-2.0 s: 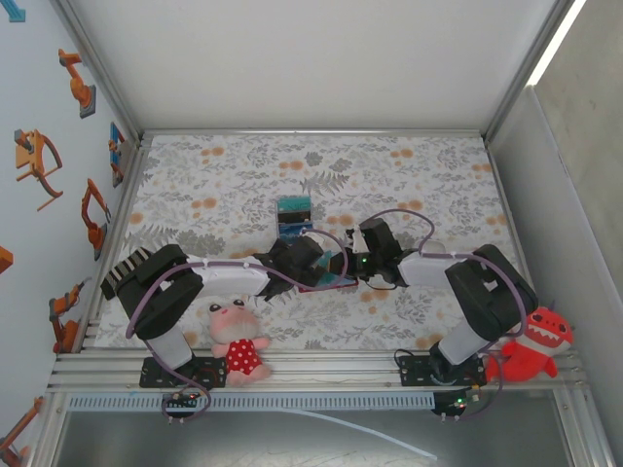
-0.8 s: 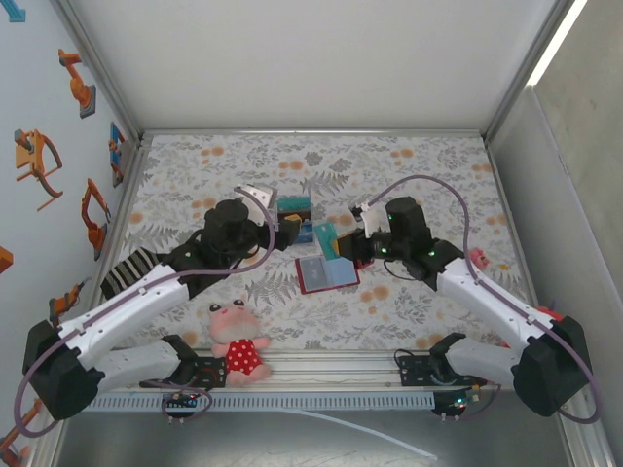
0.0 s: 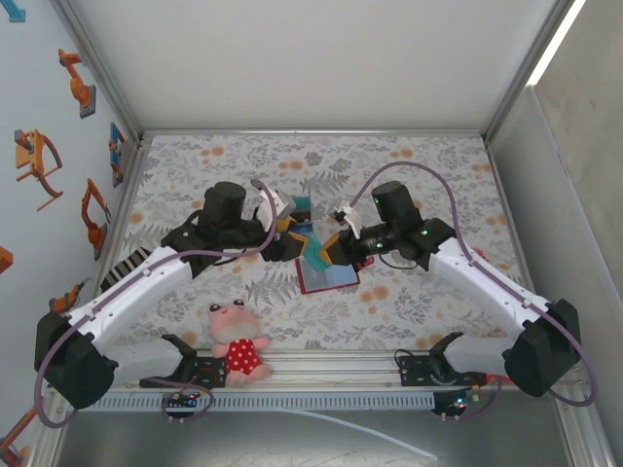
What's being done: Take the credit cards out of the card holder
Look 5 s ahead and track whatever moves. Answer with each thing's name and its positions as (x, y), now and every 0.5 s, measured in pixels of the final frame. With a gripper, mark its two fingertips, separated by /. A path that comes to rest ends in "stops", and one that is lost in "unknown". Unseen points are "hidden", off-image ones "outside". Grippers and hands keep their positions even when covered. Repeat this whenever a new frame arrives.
teal credit card: (315, 253) (314, 253) (306, 242) (299, 224) (297, 215) (296, 216) (300, 226) (304, 234) (303, 229) (299, 217) (295, 204)
robot's left gripper: (296, 225)/(307, 241) (308, 246)/(309, 248) (300, 243)/(300, 243) (288, 218)/(288, 218) (287, 212)/(287, 212) (277, 207)/(285, 214) (277, 198)/(290, 213) (301, 220)/(306, 234) (304, 232)/(304, 232) (288, 205)/(288, 205) (296, 198)/(296, 198)
robot's right gripper: (320, 254)/(320, 254) (319, 254)/(319, 254) (318, 246)/(324, 237) (311, 222)/(317, 215) (307, 214)/(307, 212) (305, 219)/(305, 219) (311, 225)/(311, 225) (314, 236)/(314, 236) (313, 235)/(314, 233) (319, 233)/(334, 221) (333, 218)/(354, 209)

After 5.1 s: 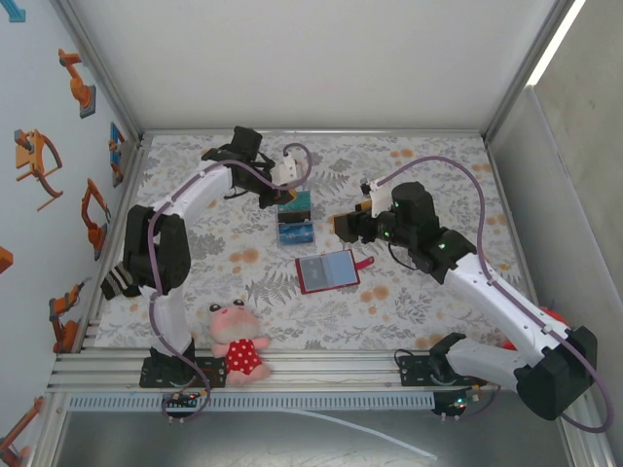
robot's left gripper: (296, 199)/(296, 199) (296, 198)/(296, 198) (296, 200)/(296, 200) (296, 196)/(297, 203) (287, 174)/(297, 203) (270, 175)/(295, 201) (237, 205)/(271, 219) (212, 221)/(249, 224) (201, 227)/(238, 224) stops
robot's right gripper: (335, 218)/(356, 209) (338, 218)/(359, 210) (339, 218)/(360, 210) (339, 218)/(360, 211) (339, 218)/(360, 212) (341, 231)/(362, 226) (325, 258)/(346, 251) (311, 267)/(329, 258) (307, 277)/(323, 269) (307, 281)/(321, 273) (306, 282)/(320, 274)

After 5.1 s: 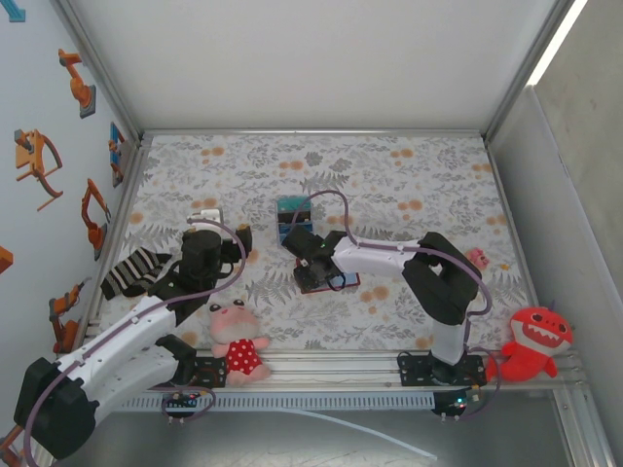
red card holder: (328, 272) (334, 271) (343, 267) (344, 266) (345, 266) (345, 266) (345, 266) (344, 267) (342, 271) (340, 275) (338, 275)
robot's left gripper: (203, 228)/(239, 225) (205, 224)/(241, 222) (208, 220)/(244, 220) (230, 218)/(267, 226) (264, 226)/(297, 240) (264, 227)/(297, 239) (275, 235)/(305, 248) (284, 240)/(312, 256) (287, 249)/(314, 267) (283, 254)/(312, 271) (281, 255)/(310, 272)
robot's right gripper: (307, 282)/(319, 275) (313, 278)/(321, 274) (329, 271)/(339, 268) (357, 265)/(367, 263) (367, 260)/(374, 260) (347, 260)/(353, 260) (339, 264)/(343, 264) (339, 266)/(343, 266) (336, 273)/(339, 273) (333, 276)/(336, 277) (331, 274)/(333, 275)

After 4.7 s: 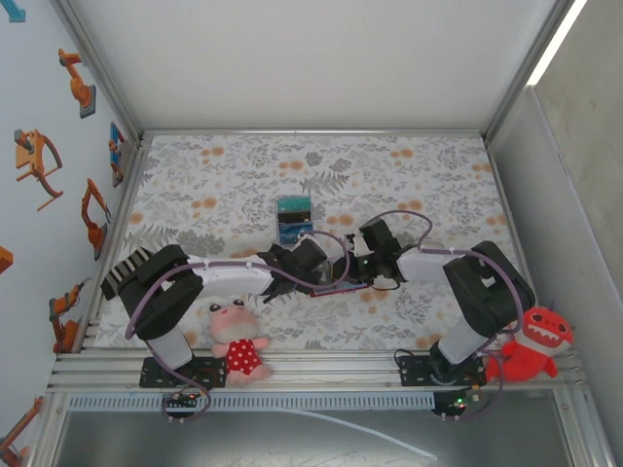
black VIP credit card: (325, 272) (324, 272) (326, 271) (329, 271) (329, 271) (327, 270) (326, 270) (328, 269) (339, 262) (339, 251) (322, 243)
robot's left gripper: (282, 255)/(310, 272) (280, 255)/(309, 272) (281, 255)/(309, 272) (281, 255)/(309, 272) (290, 245)/(318, 263) (292, 248)/(320, 265) (293, 248)/(321, 266) (292, 247)/(321, 264) (287, 233)/(318, 249) (265, 221)/(299, 230) (267, 212)/(297, 225)
robot's right gripper: (332, 275)/(334, 276) (331, 274)/(331, 274) (338, 274)/(338, 274) (343, 272)/(343, 272) (343, 272)/(343, 272) (341, 269)/(342, 269) (334, 267)/(337, 268) (337, 267)/(338, 267) (343, 260)/(343, 260) (342, 248)/(342, 248) (325, 240)/(325, 240)

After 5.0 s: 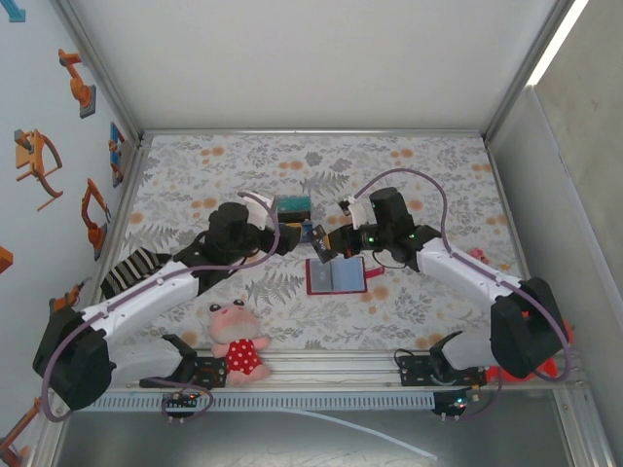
black VIP credit card: (322, 243) (318, 251) (318, 254) (310, 239) (308, 223) (310, 224) (309, 232) (308, 240) (308, 241) (303, 232) (296, 219)
robot's left gripper: (267, 212)/(297, 225) (294, 224)/(311, 242) (311, 246)/(311, 246) (298, 236)/(298, 236) (294, 218)/(294, 218) (298, 216)/(298, 217) (288, 199)/(298, 213) (299, 221)/(306, 233) (306, 237)/(308, 242) (303, 232)/(303, 233) (295, 216)/(295, 216)
robot's right gripper: (325, 240)/(325, 240) (319, 247)/(319, 247) (320, 249)/(320, 249) (324, 240)/(335, 230) (321, 231)/(327, 224) (318, 228)/(318, 228) (318, 238)/(318, 238) (316, 247)/(316, 247) (316, 248)/(316, 247) (319, 244)/(330, 234) (337, 234)/(361, 225)

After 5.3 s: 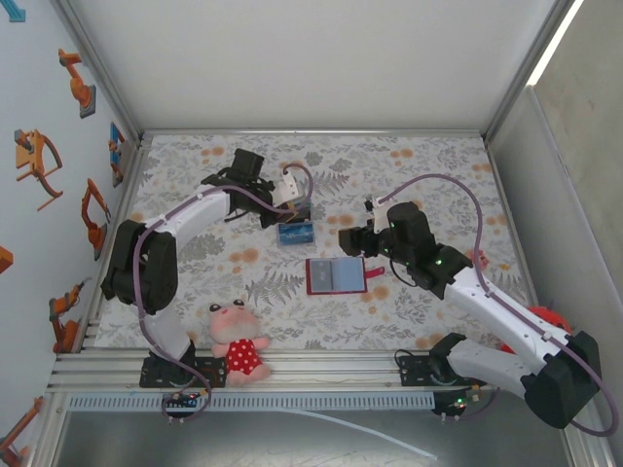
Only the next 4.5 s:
robot's left gripper: (295, 214)/(295, 214) (298, 211)/(298, 211) (299, 212)/(300, 214) (296, 207)/(298, 214) (269, 190)/(285, 210) (232, 207)/(263, 216) (208, 220)/(240, 215) (205, 227)/(236, 218) (197, 226)/(228, 212) (197, 228)/(228, 215)
robot's right gripper: (343, 231)/(367, 224) (345, 230)/(370, 224) (345, 230)/(370, 224) (344, 230)/(368, 224) (343, 240)/(362, 237) (319, 266)/(332, 262) (316, 280)/(328, 276) (311, 285)/(329, 279) (314, 284)/(329, 279) (320, 280)/(328, 278)

